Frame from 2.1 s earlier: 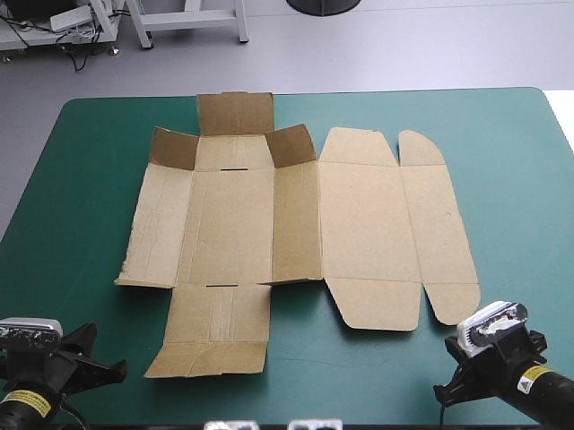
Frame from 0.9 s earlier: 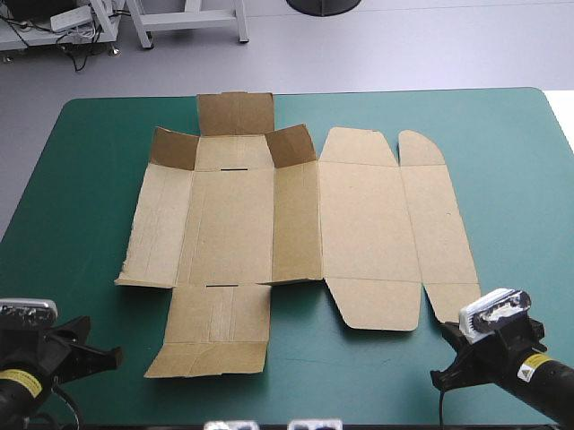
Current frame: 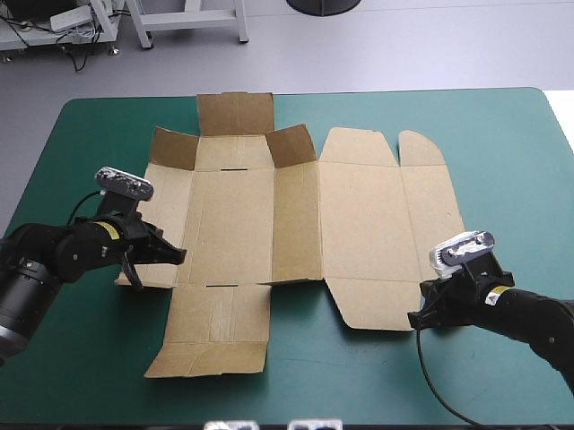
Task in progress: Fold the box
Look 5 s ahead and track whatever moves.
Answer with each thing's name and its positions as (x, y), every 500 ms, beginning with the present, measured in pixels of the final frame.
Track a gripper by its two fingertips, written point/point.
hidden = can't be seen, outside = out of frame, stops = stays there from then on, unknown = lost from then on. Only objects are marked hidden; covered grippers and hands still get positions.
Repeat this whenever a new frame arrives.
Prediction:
brown cardboard box: (293, 228) (293, 228) (294, 228) (294, 228) (295, 228) (304, 225) (302, 193) (297, 195) (301, 242) (313, 261) (284, 287)
left gripper: (153, 230)/(160, 234) (122, 236)/(122, 243) (141, 235)/(137, 242) (161, 234)/(152, 242) (181, 232)/(168, 242) (190, 225)/(181, 231) (184, 187)/(178, 191) (187, 155)/(182, 157) (208, 155)/(205, 151) (244, 166)/(242, 160) (248, 185)/(247, 179)
right gripper: (420, 288)/(424, 283) (411, 288)/(415, 283) (409, 289)/(413, 284) (407, 291)/(411, 285) (405, 292)/(409, 287) (404, 296)/(408, 290) (401, 276)/(404, 270) (411, 238)/(415, 231) (438, 201)/(443, 194) (487, 161)/(492, 153) (474, 156)/(480, 150)

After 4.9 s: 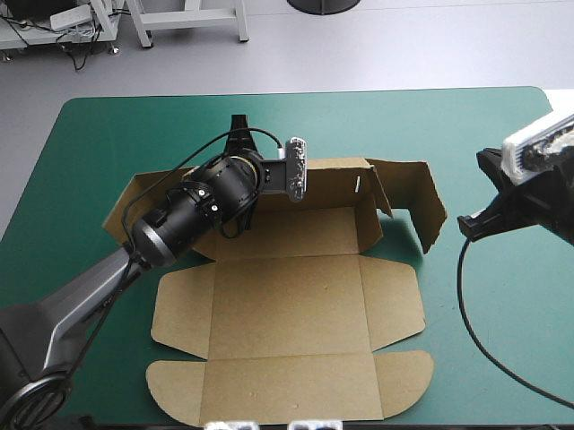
right gripper: (477, 158)/(483, 151) (454, 142)/(459, 137) (431, 127)/(435, 122) (409, 122)/(413, 118) (393, 153)/(396, 150) (405, 159)/(408, 154) (409, 172)/(411, 167) (402, 193)/(403, 188) (383, 220)/(383, 214) (365, 240)/(365, 235) (349, 237)/(348, 232)

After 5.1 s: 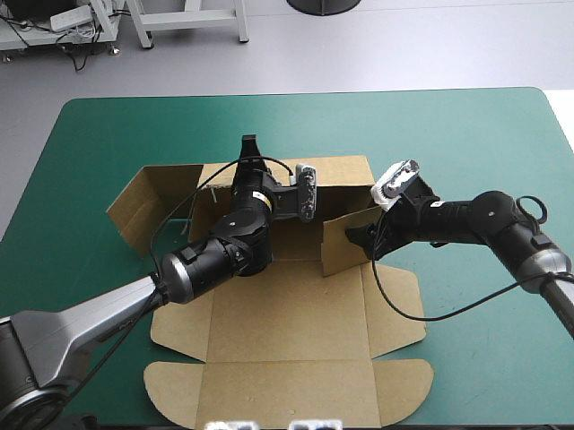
brown cardboard box: (277, 291) (280, 291) (284, 289) (289, 286) stops
right gripper: (346, 236)/(345, 230) (346, 237)/(345, 232) (348, 233)/(347, 228) (350, 229)/(349, 223) (358, 217)/(357, 211) (377, 189)/(378, 182) (395, 161)/(398, 154) (399, 162)/(401, 155) (395, 176)/(397, 170) (392, 189)/(393, 184) (386, 210)/(386, 204)

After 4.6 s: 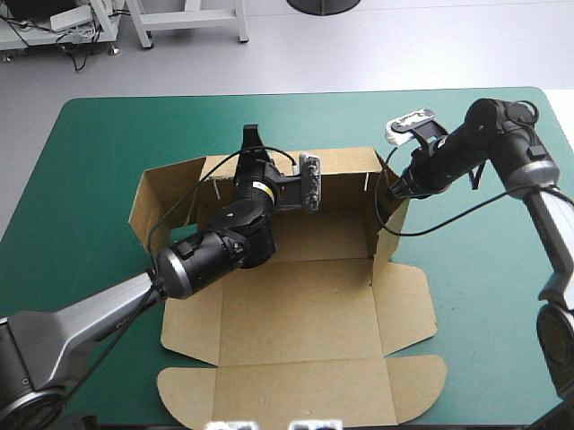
brown cardboard box: (289, 285) (289, 286) (289, 287) (289, 286) (290, 288) (290, 292) (290, 294) (294, 301) (300, 305) (305, 304) (311, 304)
left gripper: (257, 178)/(256, 171) (256, 180)/(255, 172) (256, 181)/(255, 174) (260, 181)/(259, 174) (263, 184)/(262, 176) (266, 190)/(265, 183) (267, 196)/(265, 183) (277, 225)/(268, 187) (283, 245)/(264, 192) (246, 229)/(229, 181) (184, 199)/(177, 161)
right gripper: (391, 193)/(392, 188) (384, 216)/(384, 211) (376, 238)/(376, 233) (365, 234)/(365, 229) (360, 228)/(360, 223) (366, 219)/(366, 213) (370, 214)/(370, 208) (368, 215)/(368, 209) (367, 216)/(367, 210) (371, 215)/(373, 209) (377, 214)/(383, 208)

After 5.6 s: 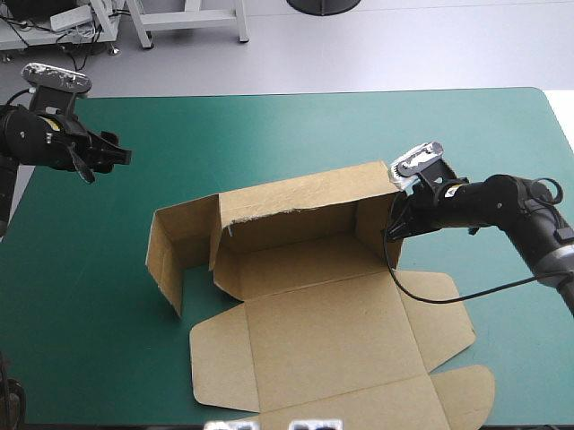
brown cardboard box: (317, 303) (329, 296) (340, 290) (342, 282) (339, 278) (334, 278) (340, 255) (351, 185) (353, 181) (354, 185) (354, 189)
left gripper: (109, 163)/(114, 138) (109, 172)/(115, 148) (109, 182)/(115, 158) (98, 187)/(104, 166) (87, 188)/(92, 169) (86, 187)/(91, 168) (86, 184)/(91, 164) (69, 174)/(74, 155) (114, 158)/(118, 146) (167, 141)/(168, 138) (219, 123)/(219, 129)
right gripper: (384, 213)/(395, 207) (380, 192)/(392, 189) (375, 171)/(390, 170) (373, 143)/(390, 153) (366, 155)/(387, 162) (360, 183)/(379, 181) (361, 137)/(374, 136) (435, 63)/(447, 69) (432, 61)/(444, 67) (420, 67)/(432, 73) (408, 74)/(420, 78)

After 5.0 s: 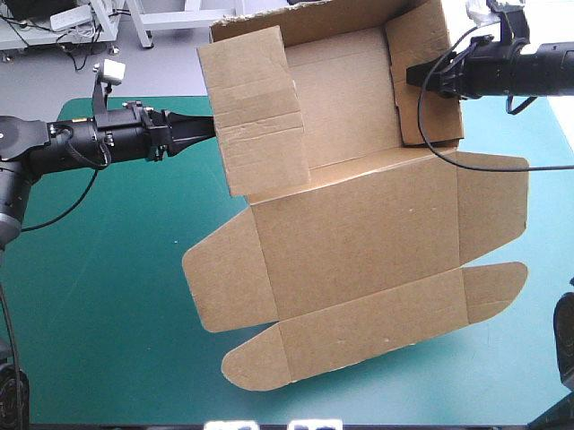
brown cardboard box: (354, 189) (332, 181) (321, 177) (318, 183) (319, 191) (315, 240) (303, 278) (294, 290) stops
left gripper: (224, 122)/(224, 128) (221, 119)/(221, 127) (221, 117)/(221, 125) (230, 113)/(228, 123) (234, 119)/(225, 134) (232, 157)/(217, 166) (229, 185)/(212, 189) (229, 195)/(211, 196) (230, 196)/(213, 197) (229, 208)/(213, 207) (228, 219)/(213, 218)
right gripper: (407, 74)/(419, 79) (385, 75)/(397, 80) (376, 77)/(388, 82) (369, 88)/(381, 91) (370, 98)/(381, 100) (362, 136)/(373, 137) (358, 180)/(370, 180) (357, 203)/(370, 203) (355, 205)/(370, 205) (353, 207)/(374, 206) (353, 210)/(378, 206)

